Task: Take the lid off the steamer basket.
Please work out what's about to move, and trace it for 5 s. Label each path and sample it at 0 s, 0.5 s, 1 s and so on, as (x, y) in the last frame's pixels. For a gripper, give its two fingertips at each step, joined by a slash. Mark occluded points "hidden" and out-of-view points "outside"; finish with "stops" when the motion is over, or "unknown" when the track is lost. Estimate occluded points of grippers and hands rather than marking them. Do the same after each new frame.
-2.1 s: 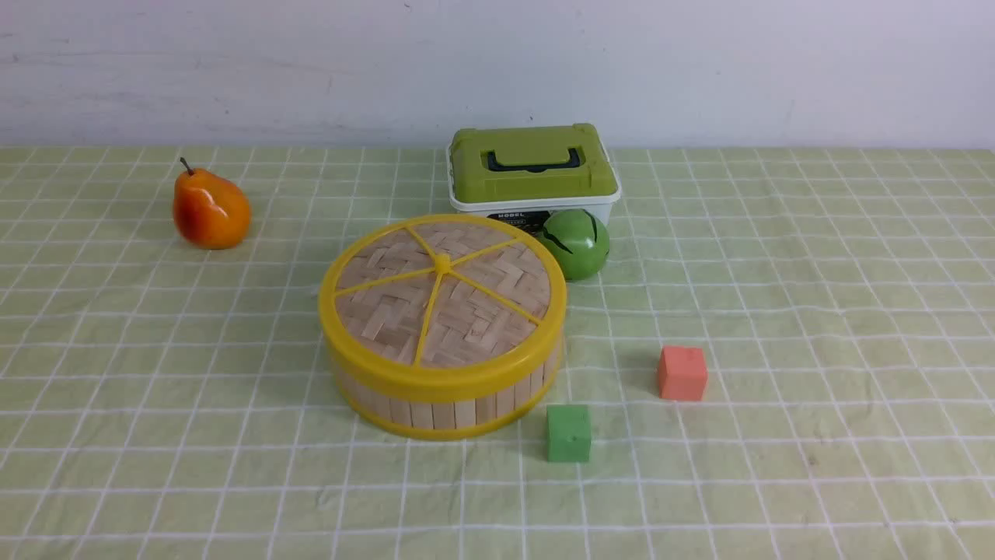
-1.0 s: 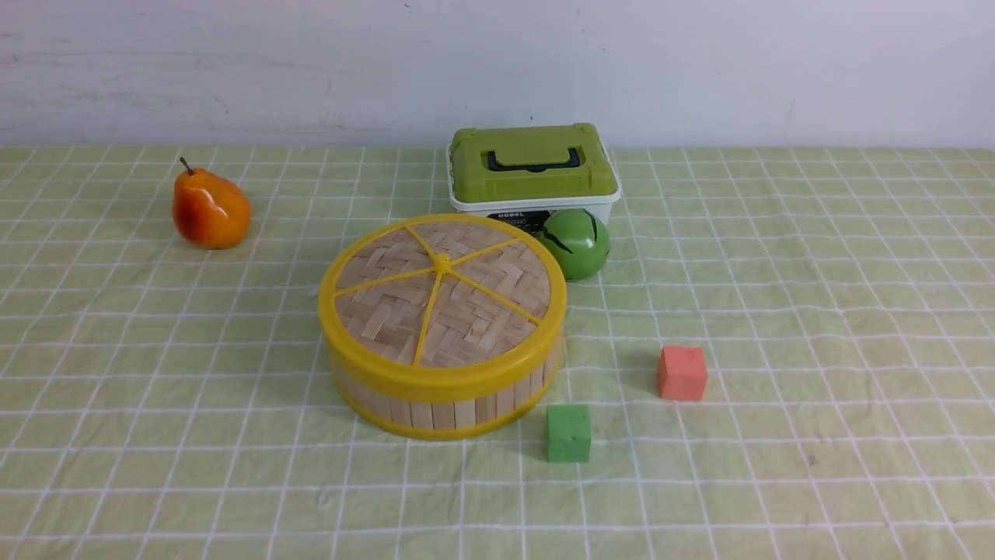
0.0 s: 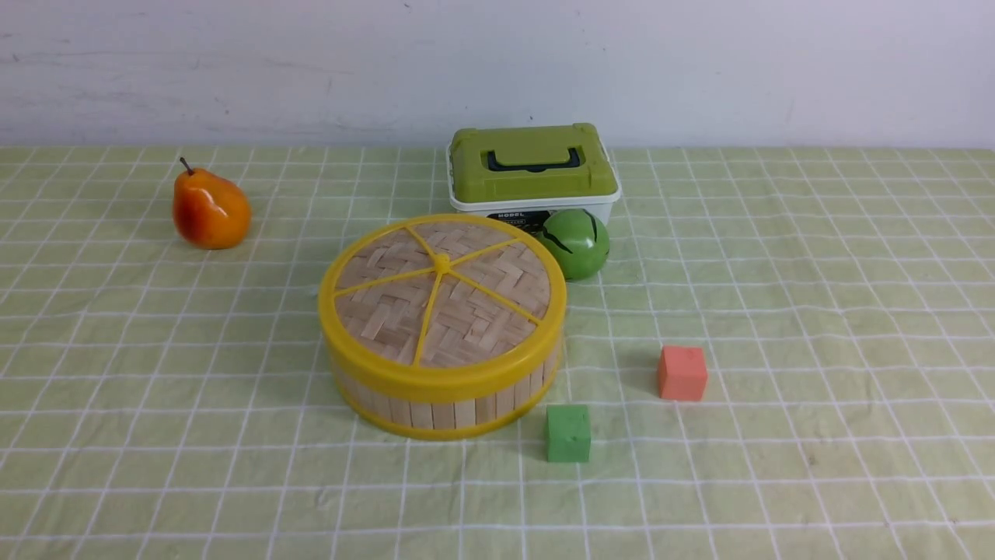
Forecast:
woven steamer lid with yellow rim: (443, 303) (443, 303) (443, 303) (443, 303) (443, 303) (443, 303) (443, 303) (443, 304) (442, 307) (432, 262) (417, 185)
robot's left gripper: outside outside (65, 285)/(78, 277) (359, 251)/(370, 250) (429, 223)/(457, 229) (434, 242)/(467, 253) (426, 240)/(453, 250) (426, 243)/(454, 253) (428, 259)/(459, 269) (427, 261)/(440, 264) (381, 94)/(397, 96)

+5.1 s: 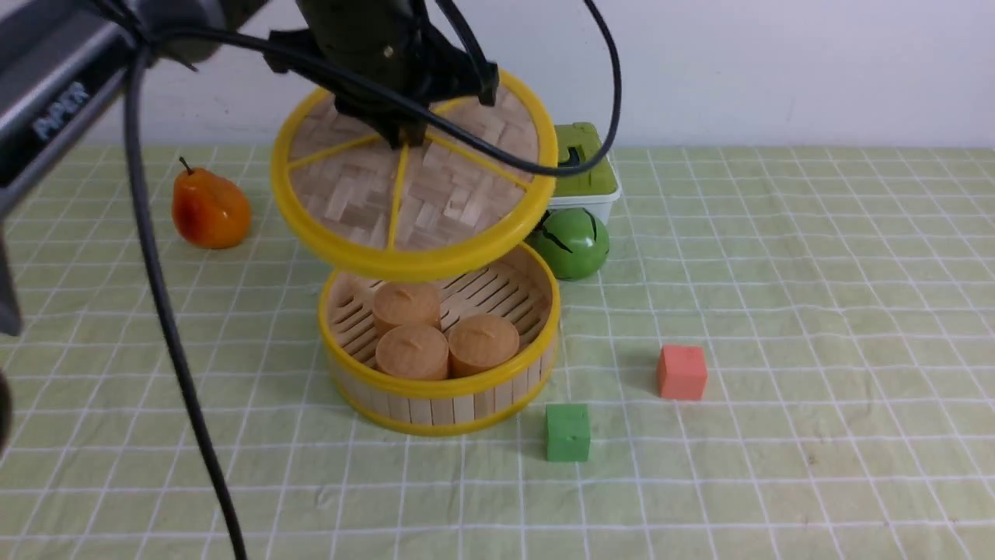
woven steamer lid with yellow rim: (414, 170) (256, 243) (166, 358) (188, 356) stops
robot's left gripper: (396, 123)/(412, 125) (190, 119)/(207, 121) (166, 335)/(181, 333) (96, 154)/(128, 146) outside outside outside outside stops

